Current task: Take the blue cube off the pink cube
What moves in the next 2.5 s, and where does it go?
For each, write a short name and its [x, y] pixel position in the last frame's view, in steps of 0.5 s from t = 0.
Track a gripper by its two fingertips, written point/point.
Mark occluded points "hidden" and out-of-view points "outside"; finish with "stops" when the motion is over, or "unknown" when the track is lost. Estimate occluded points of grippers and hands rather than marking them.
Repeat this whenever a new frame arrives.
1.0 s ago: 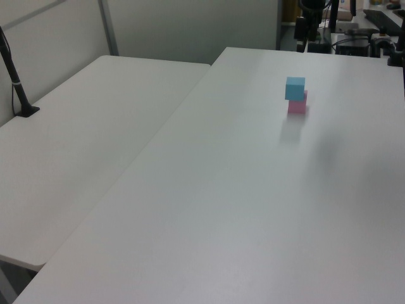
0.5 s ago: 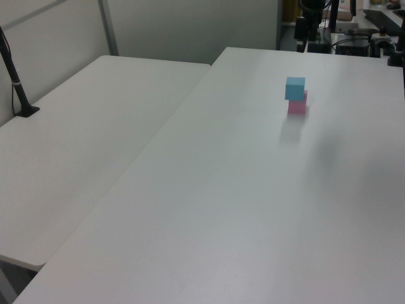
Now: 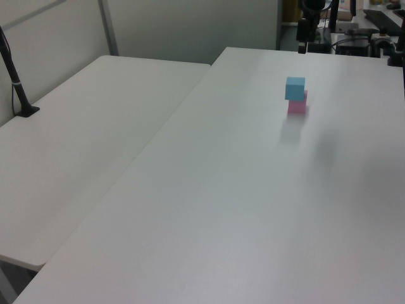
blue cube: [295, 89] [295, 89] [295, 89] [294, 88] [276, 100] [264, 122]
gripper: [311, 42]/[303, 53] [306, 54]/[300, 66] [302, 74]/[298, 87] [300, 82]/[297, 90] [282, 90]/[279, 99] [269, 110]/[263, 123]

